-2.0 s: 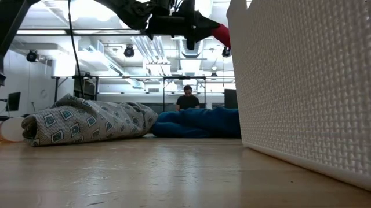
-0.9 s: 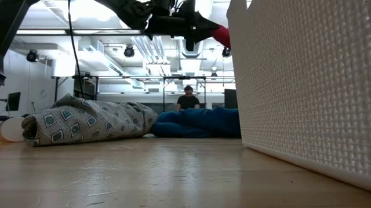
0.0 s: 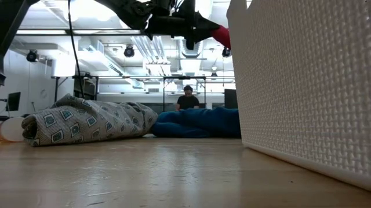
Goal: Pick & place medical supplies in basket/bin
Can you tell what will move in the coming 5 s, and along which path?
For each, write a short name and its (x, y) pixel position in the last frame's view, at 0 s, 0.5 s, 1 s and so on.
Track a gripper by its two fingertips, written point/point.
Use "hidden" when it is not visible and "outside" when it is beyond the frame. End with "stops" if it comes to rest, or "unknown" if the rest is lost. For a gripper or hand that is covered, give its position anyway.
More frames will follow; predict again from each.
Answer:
red bandage roll: (224, 38) (225, 36) (225, 36) (233, 26) hidden hidden hidden hidden hidden hidden hidden
robot's left gripper: (219, 32)/(220, 28) (218, 37)/(222, 24) (218, 38)/(222, 24) (217, 42)/(221, 28) stops
robot's right gripper: (231, 52)/(234, 54) (231, 51)/(234, 53) (232, 50)/(234, 53) (243, 45)/(246, 49) (268, 65)/(273, 66) (282, 89)/(289, 90) (283, 92)/(290, 94) (277, 86)/(283, 89) (286, 98)/(294, 101) (293, 113)/(301, 116) (292, 113)/(300, 115)

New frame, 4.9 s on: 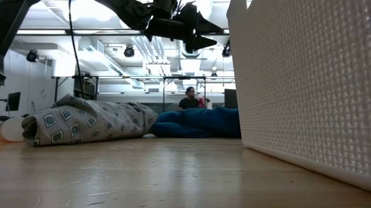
robot's right gripper: (294, 113)/(302, 115) (299, 126)/(306, 128) (294, 124)/(302, 125) (294, 124)/(302, 125) (291, 122)/(300, 124) (287, 121)/(302, 124) (282, 93)/(294, 98) (279, 54)/(285, 63) (273, 32)/(272, 44) (273, 32)/(272, 44) (268, 42)/(269, 53)

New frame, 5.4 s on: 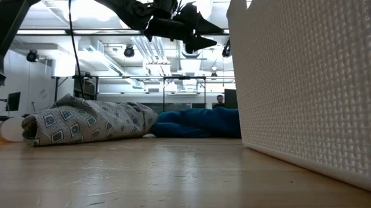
robot's left gripper: (217, 42)/(221, 31) (217, 42)/(221, 31) (217, 43)/(221, 30) (215, 51)/(221, 27) (198, 48)/(202, 27) (155, 40)/(157, 19) (112, 44)/(113, 21) (87, 60)/(90, 38) (88, 61)/(94, 39) (79, 64)/(90, 43) (59, 68)/(63, 48)

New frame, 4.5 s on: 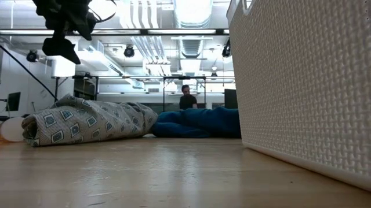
robot's left gripper: (79, 64)/(90, 43) (59, 68)/(63, 48) (42, 73)/(26, 59) (37, 94)/(19, 86) (35, 95)/(15, 85) (29, 93)/(22, 84) (19, 91)/(48, 85) (25, 91)/(65, 89) outside/(35, 97) outside/(37, 121) (7, 120)/(39, 119)

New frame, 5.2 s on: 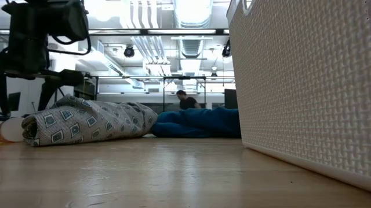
orange pill bottle with white cap: (10, 129) (8, 129) (2, 130) (2, 130) (2, 130) (4, 130) (7, 130) (7, 130) (7, 130) (6, 130) (15, 131)
rolled grey patterned cloth: (89, 121) (89, 121) (89, 121) (89, 121) (89, 121) (92, 121) (97, 122) stops
robot's left gripper: (8, 117)/(40, 117) outside/(27, 123) outside/(26, 135) outside/(30, 113) outside/(27, 112) (14, 118)/(40, 120) (46, 118)/(71, 116) (1, 102)/(32, 107) outside/(15, 108) outside/(10, 115) (17, 120)/(43, 120)

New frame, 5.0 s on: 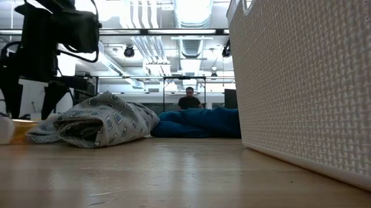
orange pill bottle with white cap: (15, 131) (4, 131) (1, 131) (0, 131) hidden hidden hidden hidden (138, 37) (176, 25) (187, 36)
robot's left gripper: (17, 120)/(43, 120) (24, 93)/(51, 96) (4, 90)/(46, 98) outside/(15, 118) outside outside outside/(12, 139) (73, 87)/(93, 83) (140, 37)/(151, 28) (180, 32)/(185, 23) (191, 42)/(194, 36)

